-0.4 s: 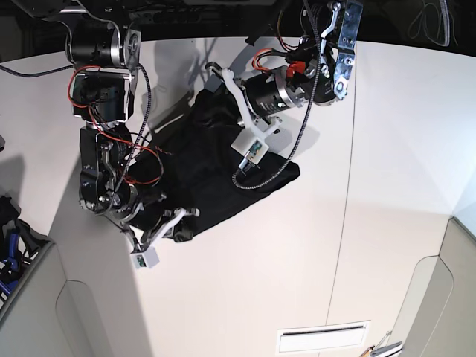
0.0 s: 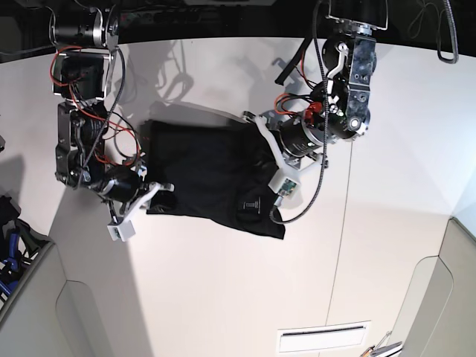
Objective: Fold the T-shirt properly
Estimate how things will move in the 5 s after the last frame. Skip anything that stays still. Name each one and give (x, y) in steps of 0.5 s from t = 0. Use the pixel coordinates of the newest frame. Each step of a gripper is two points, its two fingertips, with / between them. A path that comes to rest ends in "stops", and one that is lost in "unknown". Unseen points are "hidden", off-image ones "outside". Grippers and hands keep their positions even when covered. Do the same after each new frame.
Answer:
black T-shirt: (216, 175) (229, 171) (242, 167) (254, 163) (262, 162) (269, 160) stops
robot's left gripper: (245, 157)/(241, 155) (287, 195)/(284, 194) (309, 174)/(305, 172) (293, 195)/(289, 193) (302, 188)/(299, 186) (312, 186)/(309, 184) (357, 156)/(353, 155) (363, 59)/(359, 57) outside outside outside
robot's right gripper: (170, 203)/(170, 203) (201, 150)/(201, 150) (169, 177)/(169, 177) (208, 133)/(208, 133) (216, 126)/(216, 126) (244, 121)/(244, 121) (178, 100)/(178, 100) (154, 9)/(154, 9) outside outside outside

